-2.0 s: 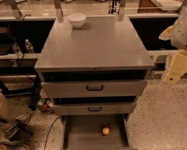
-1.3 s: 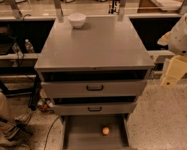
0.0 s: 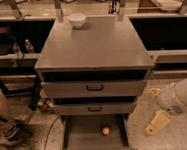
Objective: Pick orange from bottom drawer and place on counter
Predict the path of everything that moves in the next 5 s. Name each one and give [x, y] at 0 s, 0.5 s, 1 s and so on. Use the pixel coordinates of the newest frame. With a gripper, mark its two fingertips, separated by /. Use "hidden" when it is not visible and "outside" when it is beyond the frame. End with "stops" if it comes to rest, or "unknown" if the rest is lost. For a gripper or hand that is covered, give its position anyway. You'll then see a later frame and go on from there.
robot gripper: [146, 92]/[145, 134] [144, 101]/[141, 139] [137, 114]/[133, 144] [133, 120]/[127, 146] [130, 124]/[123, 148] [129, 123]/[122, 147] [131, 122]/[121, 144] [126, 121]/[116, 143] [121, 121]/[111, 142] [117, 121]/[106, 141] [113, 120]/[102, 141]

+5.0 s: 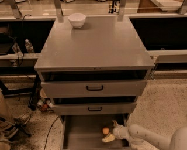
orange: [106, 131] [106, 131] [106, 131] [106, 131] [105, 131] [105, 131] [105, 132] [105, 132] [105, 130] [106, 134] [110, 134]
robot gripper: [113, 120]/[102, 141] [112, 121]/[101, 141] [112, 123]/[101, 142] [109, 124]/[100, 141] [106, 125]/[99, 138] [104, 126]/[99, 136] [103, 128]/[100, 134] [103, 127]/[101, 133] [103, 125]/[101, 132] [103, 127]/[102, 131] [104, 128]/[104, 129]

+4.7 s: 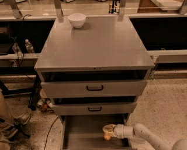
orange: [107, 137] [112, 133] [115, 131] [116, 129] [117, 127] [116, 127] [116, 129] [117, 128] [118, 129] [120, 130] [119, 131]
robot gripper: [103, 128]/[103, 129] [105, 128]/[105, 129] [107, 127]/[107, 128] [110, 124]/[109, 129] [116, 117]/[111, 133] [121, 114]/[112, 138] [123, 116]/[113, 138] [123, 117]/[113, 139] [122, 119]/[112, 140] [120, 121]/[112, 138] [115, 126]/[112, 132]

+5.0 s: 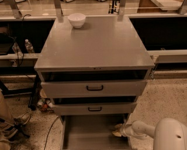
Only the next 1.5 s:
robot gripper: [115, 126]/[112, 132] [115, 127]/[114, 130] [119, 126]/[119, 127] [123, 125]/[123, 126]

